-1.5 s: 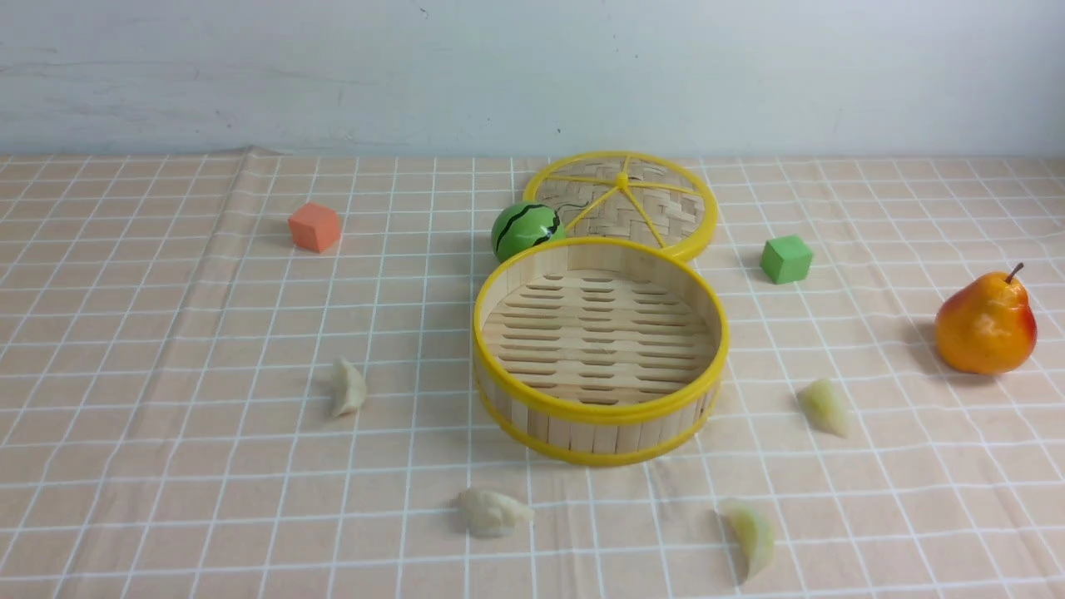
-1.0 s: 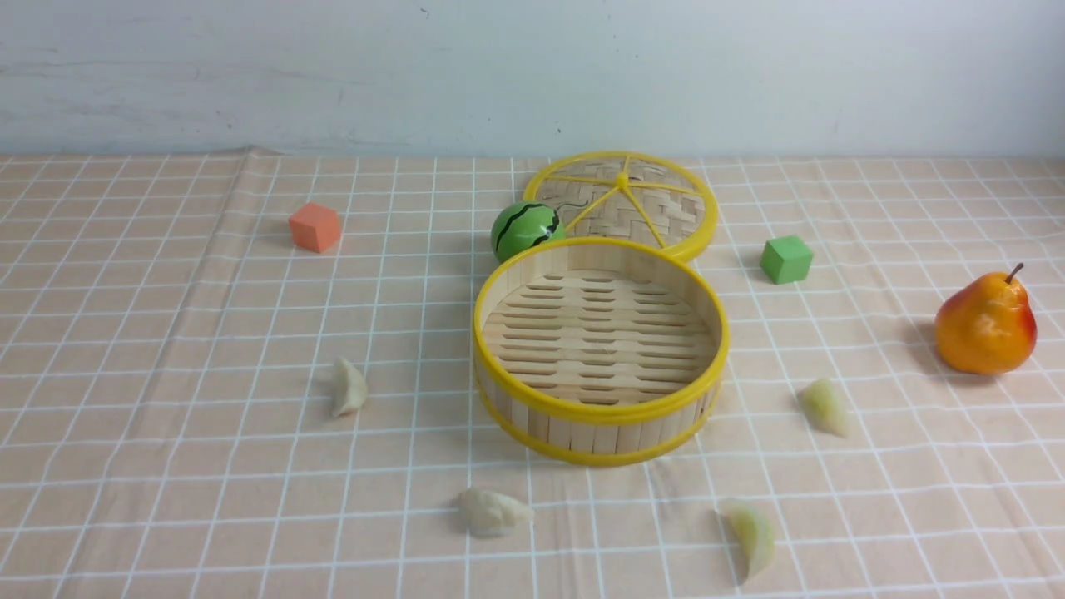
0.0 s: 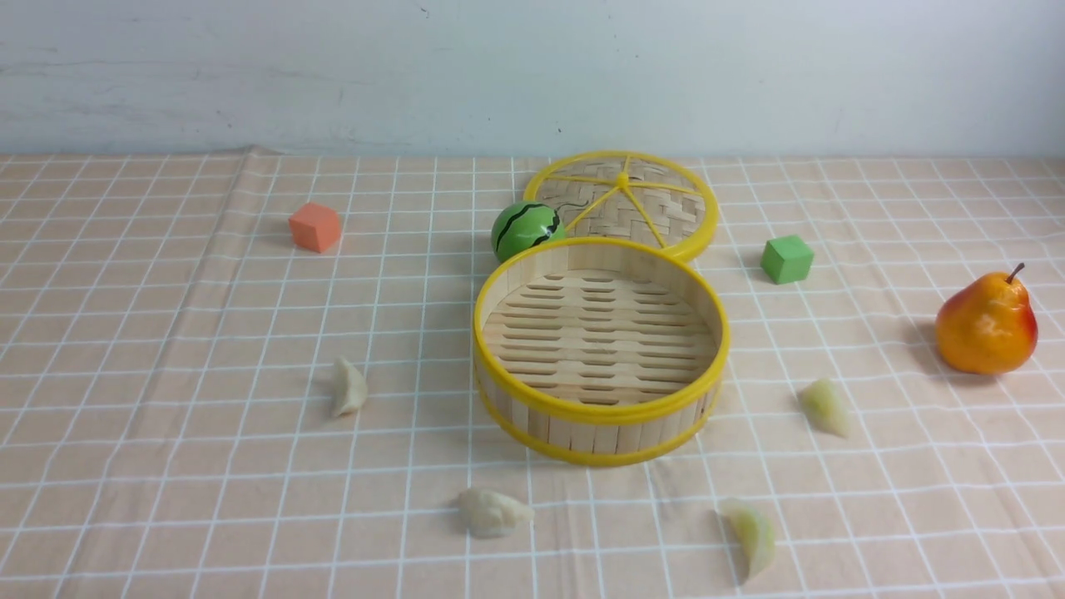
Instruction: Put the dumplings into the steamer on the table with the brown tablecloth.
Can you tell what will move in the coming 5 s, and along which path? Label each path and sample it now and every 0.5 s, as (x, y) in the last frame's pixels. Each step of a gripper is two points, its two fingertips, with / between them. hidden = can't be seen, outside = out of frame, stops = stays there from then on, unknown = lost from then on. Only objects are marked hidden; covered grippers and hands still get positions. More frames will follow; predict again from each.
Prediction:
white dumpling: (348, 388) (348, 388) (348, 388) (348, 388) (348, 388) (348, 388) (371, 311) hidden hidden hidden (632, 310)
robot's left gripper: outside outside/(50, 579) outside (182, 350)/(184, 350) (295, 348)/(372, 353) (331, 393)/(373, 394) (425, 256)/(456, 257) (646, 307)/(676, 310) (586, 299)/(662, 310) (489, 322)/(546, 379) (509, 461)/(525, 529)
robot's right gripper: outside outside outside (865, 552)/(866, 551) (846, 579)/(848, 577) (848, 577)/(850, 574) (849, 572)/(851, 568) outside outside (1054, 537)/(1061, 528) (1051, 570)/(1059, 559)

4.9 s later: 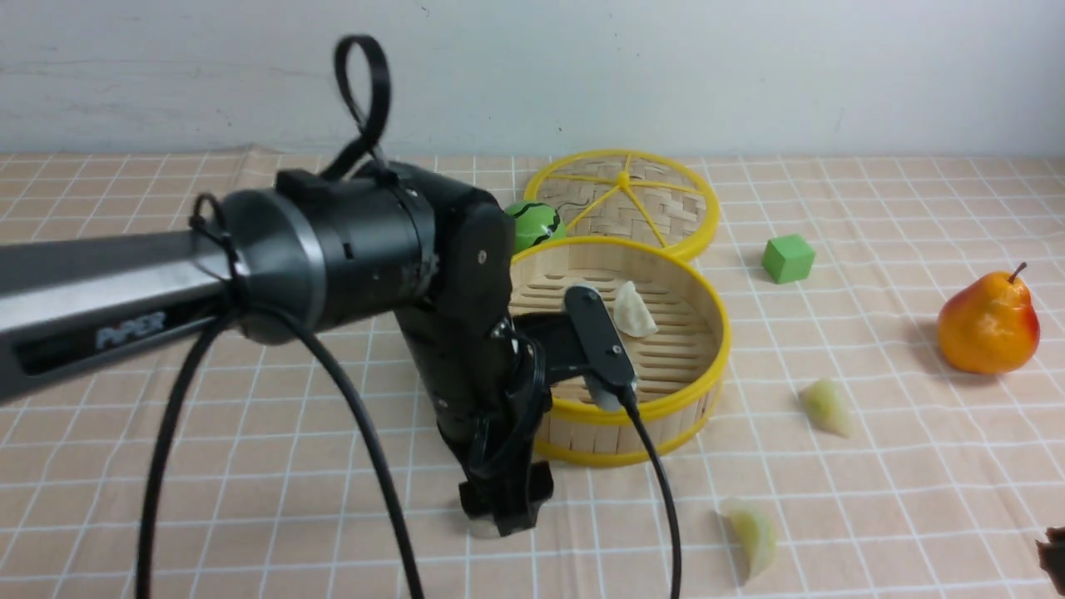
white dumpling: (493, 511) (523, 444) (554, 377) (579, 323) stops
pale green dumpling: (752, 539) (752, 539) (752, 539) (752, 539) (752, 539) (752, 539) (722, 504) (646, 417) (599, 365) stops
robot's left gripper: (501, 455)/(519, 526) (501, 514)/(509, 550) (563, 306)/(587, 322) (582, 308)/(606, 313) (520, 241)/(582, 243) (437, 29)/(439, 29) outside outside outside outside outside
robot's right gripper: (1051, 569)/(1059, 559) (1054, 579)/(1063, 566) (1048, 561)/(1059, 546) outside (974, 574)/(1005, 561) (743, 519)/(813, 494) (739, 520)/(756, 510) (615, 297)/(633, 289) (576, 356)/(598, 346) (686, 300)/(750, 267) (816, 400)/(882, 384)

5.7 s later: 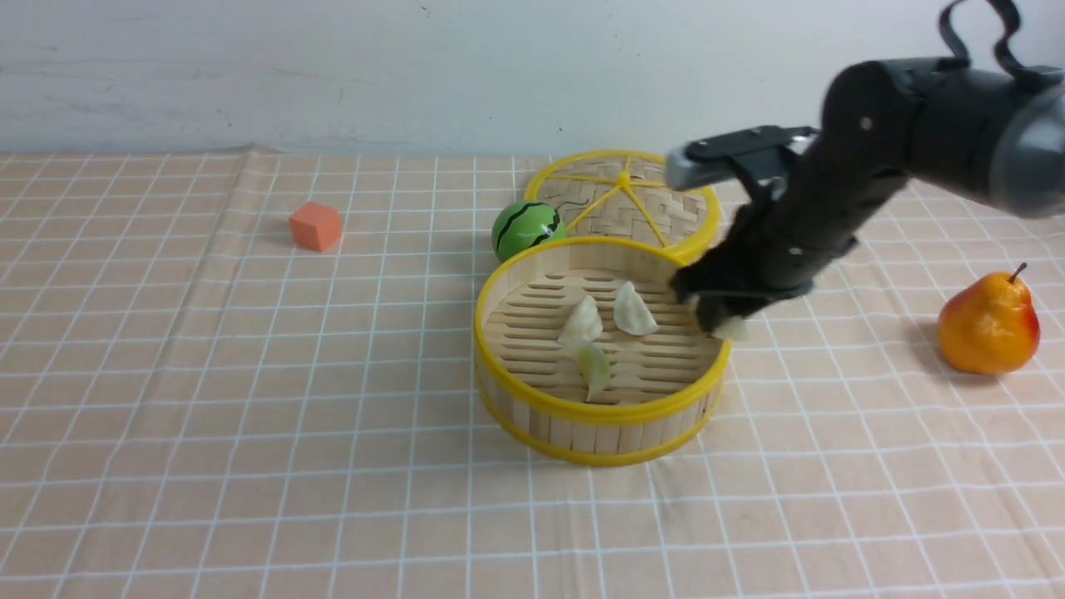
pale green dumpling: (726, 319) (649, 353) stops
robot's right gripper: (701, 322)/(728, 314) (632, 362)/(662, 351) (607, 251)/(654, 239) (818, 216)/(818, 216) (1016, 278)/(1016, 278) (1053, 360)/(1053, 360) outside outside stops

